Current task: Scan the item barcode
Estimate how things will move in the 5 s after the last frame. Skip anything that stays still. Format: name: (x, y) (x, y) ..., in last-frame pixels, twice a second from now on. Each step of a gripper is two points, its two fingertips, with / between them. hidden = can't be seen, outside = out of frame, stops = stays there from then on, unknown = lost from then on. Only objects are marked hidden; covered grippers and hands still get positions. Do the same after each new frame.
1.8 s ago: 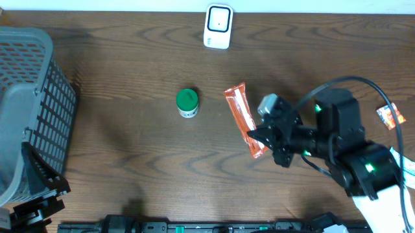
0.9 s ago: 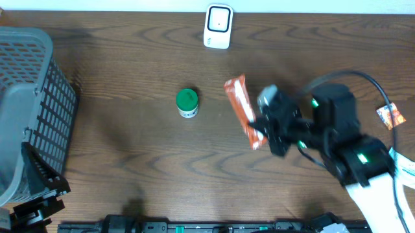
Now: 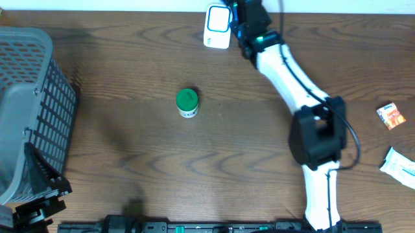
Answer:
red-orange snack bar: hidden (250, 44) (249, 45) (248, 45) (248, 45) hidden hidden (251, 87) (237, 120) (238, 120) (244, 119)
robot's right gripper: (248, 10)/(248, 10) (238, 32)/(238, 32) (233, 58)/(256, 44) (230, 43)/(253, 52) (241, 49)/(262, 58) (242, 44)/(265, 53) (251, 53)/(252, 53) (245, 101)/(245, 101) (241, 120)/(260, 114) (220, 132)/(220, 132) (256, 130)/(256, 130)

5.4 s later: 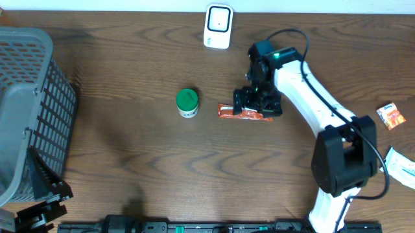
red-orange snack bar: (245, 113) (245, 113) (245, 113) (246, 114) (244, 86) (241, 58) (231, 34) (221, 10) (214, 7) (209, 9) hidden
robot's left gripper: outside/(28, 151) outside/(28, 151) outside/(29, 151) outside/(29, 151) outside/(29, 151) outside/(37, 151) outside/(47, 153) (1, 175)/(57, 158) (3, 175)/(59, 159) stops
robot's right gripper: (235, 115)/(264, 118) (237, 92)/(255, 115) (249, 99)/(258, 117) (253, 109)/(253, 109) (260, 78)/(260, 78) (249, 40)/(249, 40) outside outside outside (201, 12)/(201, 12) outside

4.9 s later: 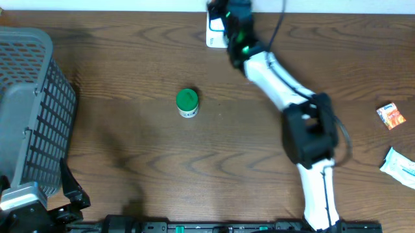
white jar with green lid: (187, 104) (187, 104) (187, 104) (187, 104) (187, 104) (187, 104) (187, 104) (187, 104) (188, 106) (202, 101) (213, 93)
robot's left gripper: (6, 176)/(61, 160) (9, 177)/(64, 161) (11, 177)/(65, 162) (15, 180)/(68, 165) (25, 186)/(75, 174) (31, 193)/(80, 181) (31, 193)/(80, 181) (31, 193)/(80, 181) (32, 195)/(81, 182) (34, 196)/(81, 184) (39, 205)/(86, 195)
robot's right gripper: outside outside (406, 72)/outside (301, 26)/(328, 27) (182, 76)/(214, 72) (174, 79)/(206, 84) (172, 88)/(202, 95) (171, 101)/(199, 107) (178, 109)/(196, 112) (188, 110)/(207, 114) (202, 92)/(217, 101)

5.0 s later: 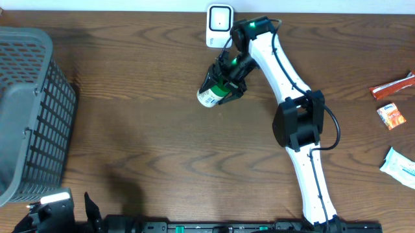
white jar with green lid: (213, 93) (219, 85) (225, 51) hidden hidden hidden hidden (349, 73) (365, 89) (374, 98) (374, 98)
robot's right gripper: (202, 92)/(217, 101) (208, 83)/(221, 94) (210, 68)/(225, 75) outside outside (216, 8)/(235, 7) (251, 34)/(271, 33) (340, 77)/(359, 85) (360, 96)/(386, 115) (403, 53)/outside outside

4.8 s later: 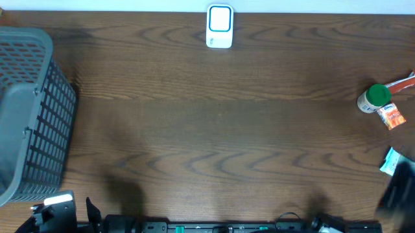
robot's left gripper: (41, 210)/(87, 200) (41, 210)/(87, 200) (41, 210)/(87, 200) (41, 210)/(87, 200) (41, 210)/(87, 200) (41, 210)/(87, 200) (41, 210)/(87, 200) (41, 210)/(87, 200) (41, 210)/(87, 200) (65, 147)/(108, 143) (111, 128)/(144, 131)
robot's right gripper: (409, 150)/outside outside outside (413, 154)/outside (322, 122)/(349, 130) (305, 128)/(334, 135) (292, 134)/(329, 129) stops

